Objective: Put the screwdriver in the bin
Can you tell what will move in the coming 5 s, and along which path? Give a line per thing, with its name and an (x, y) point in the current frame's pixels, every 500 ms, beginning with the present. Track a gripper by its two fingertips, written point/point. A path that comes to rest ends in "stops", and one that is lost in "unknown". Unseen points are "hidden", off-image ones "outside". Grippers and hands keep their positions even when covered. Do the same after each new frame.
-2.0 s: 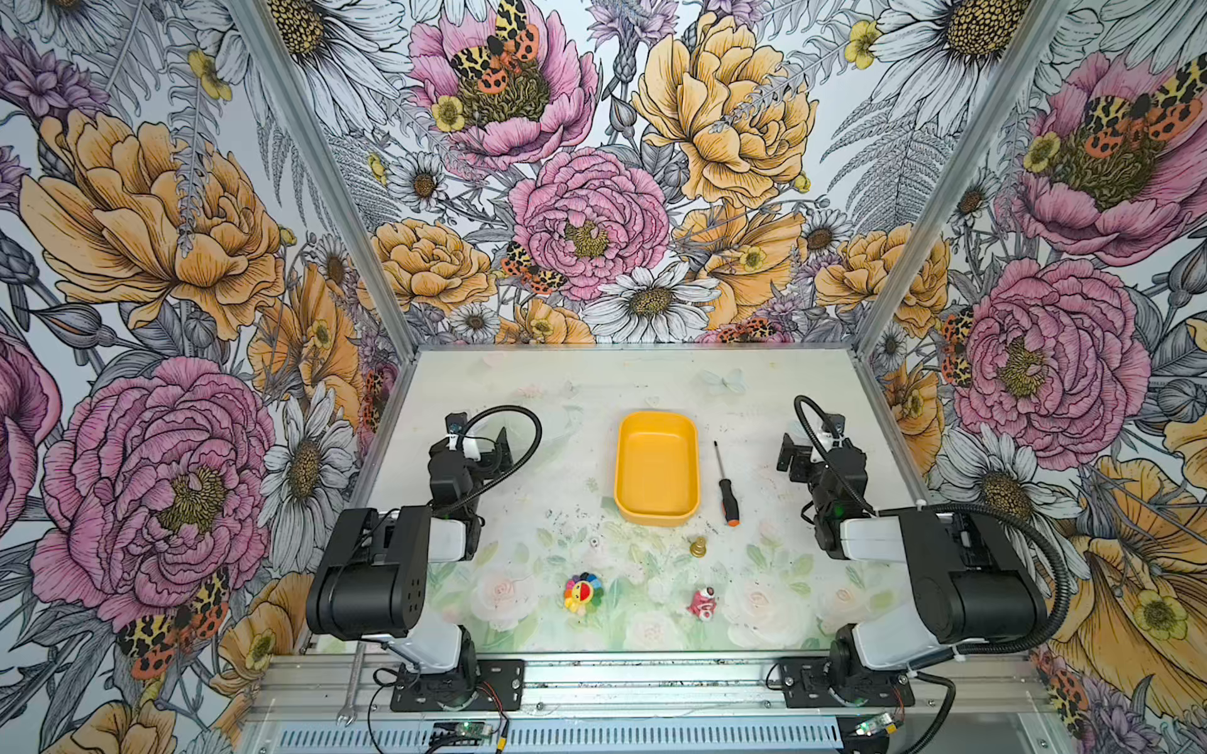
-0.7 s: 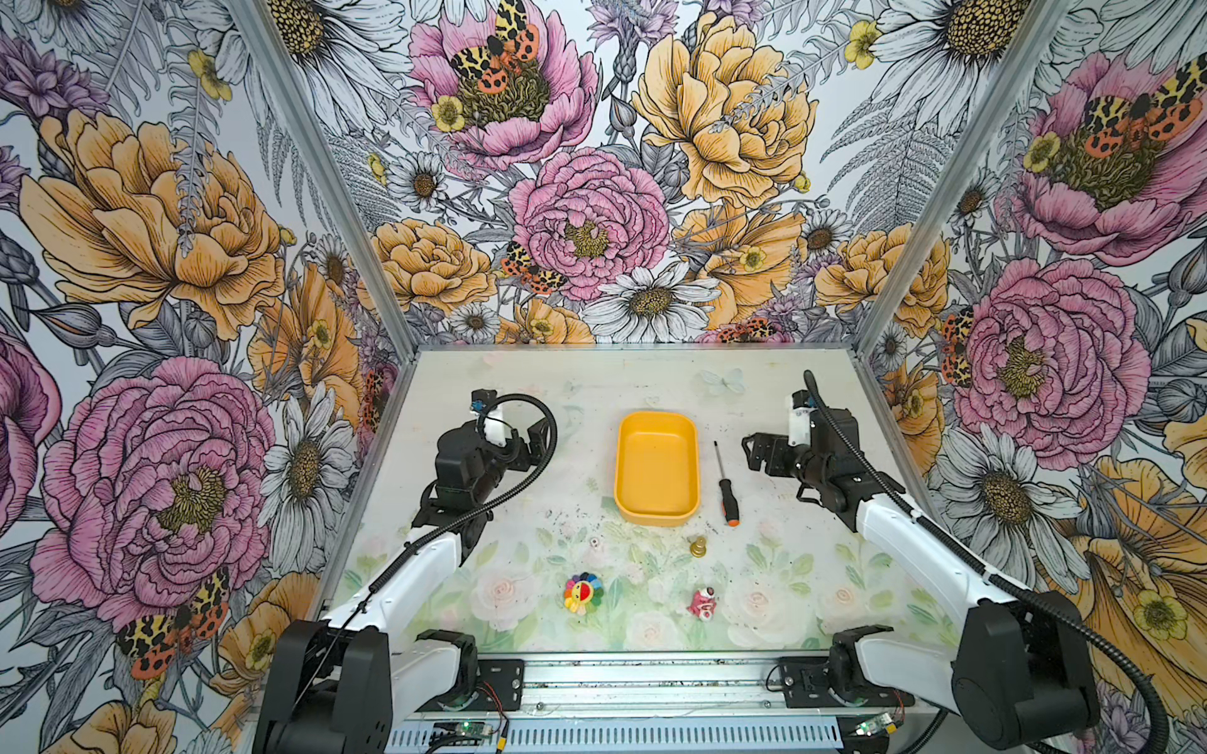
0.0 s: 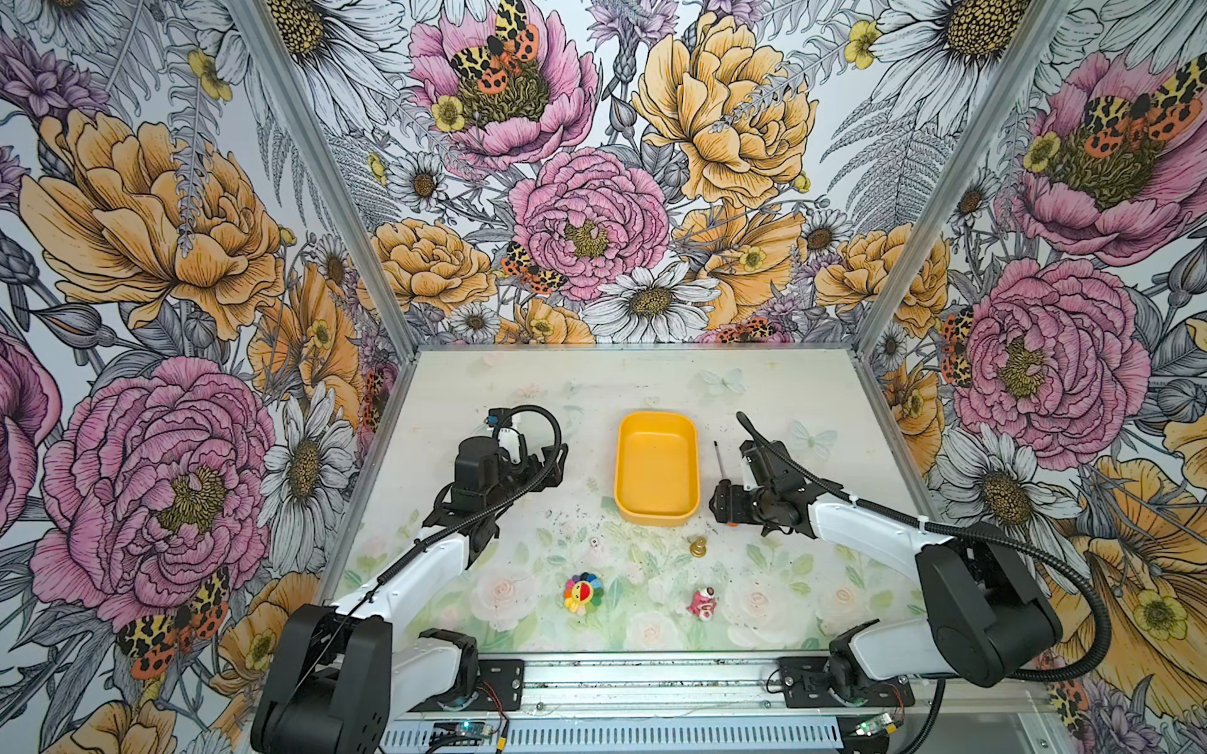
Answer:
screwdriver with black and orange handle: (726, 488) (726, 488) (726, 488) (742, 467) (742, 407) (693, 401) (670, 437) (660, 455) (658, 463) (660, 470) (660, 473)
left gripper: (534, 451)/(568, 445) (543, 460)/(571, 454) (548, 462)/(573, 457) (553, 463)/(578, 459) stops
right gripper: (709, 503)/(739, 500) (713, 501)/(736, 500) (718, 500)/(736, 498) (734, 480)/(751, 478) (730, 418)/(747, 418) (681, 415)/(698, 415) (660, 450)/(677, 450) (651, 469)/(668, 469) (651, 476)/(668, 476) (653, 483)/(670, 483) (653, 486)/(670, 486)

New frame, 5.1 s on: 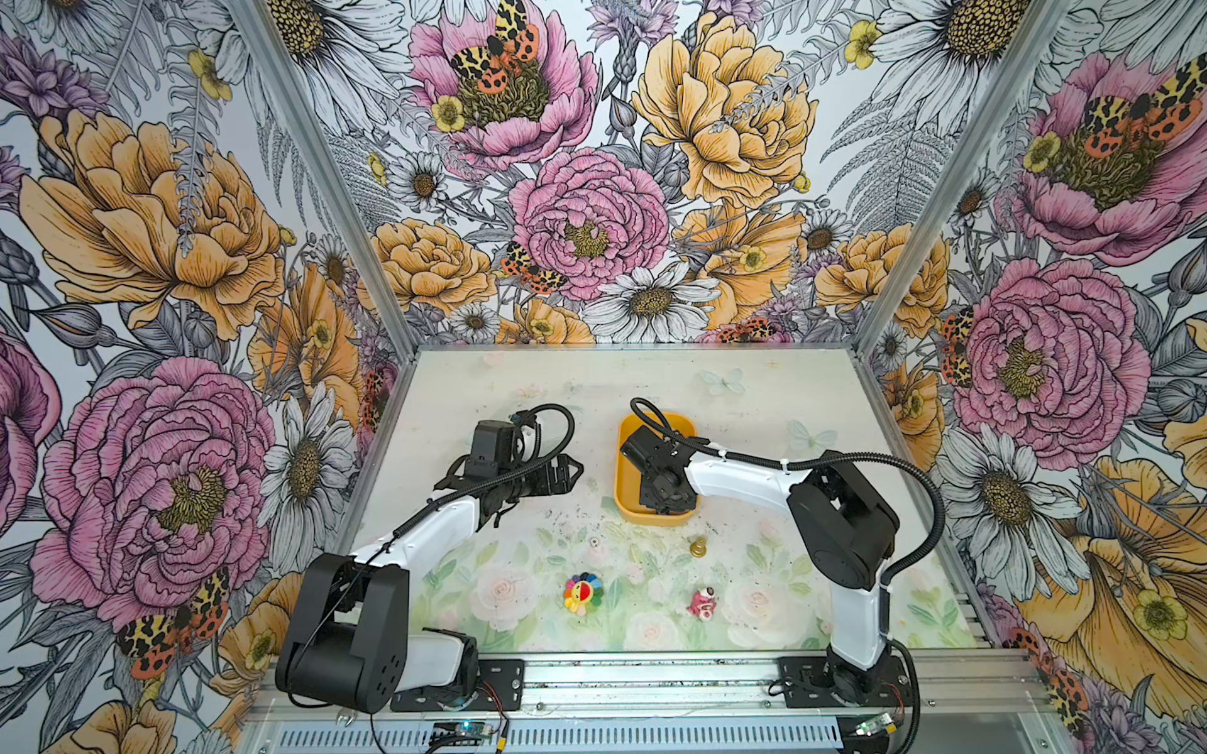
left gripper: (560, 466)/(585, 466) (560, 466)/(585, 466) (560, 466)/(585, 466) (560, 468)/(584, 468) (553, 467)/(577, 466) (509, 446)/(546, 443) (464, 433)/(510, 431) (446, 439)/(495, 439) (452, 437)/(500, 437) stops
right gripper: (653, 486)/(670, 486) (651, 488)/(668, 488) (647, 488)/(671, 488) (642, 482)/(678, 482) (659, 457)/(695, 457) (754, 430)/(795, 428) (793, 445)/(836, 443) (797, 442)/(840, 440) (795, 434)/(838, 433) (792, 431)/(836, 431) (785, 430)/(830, 430)

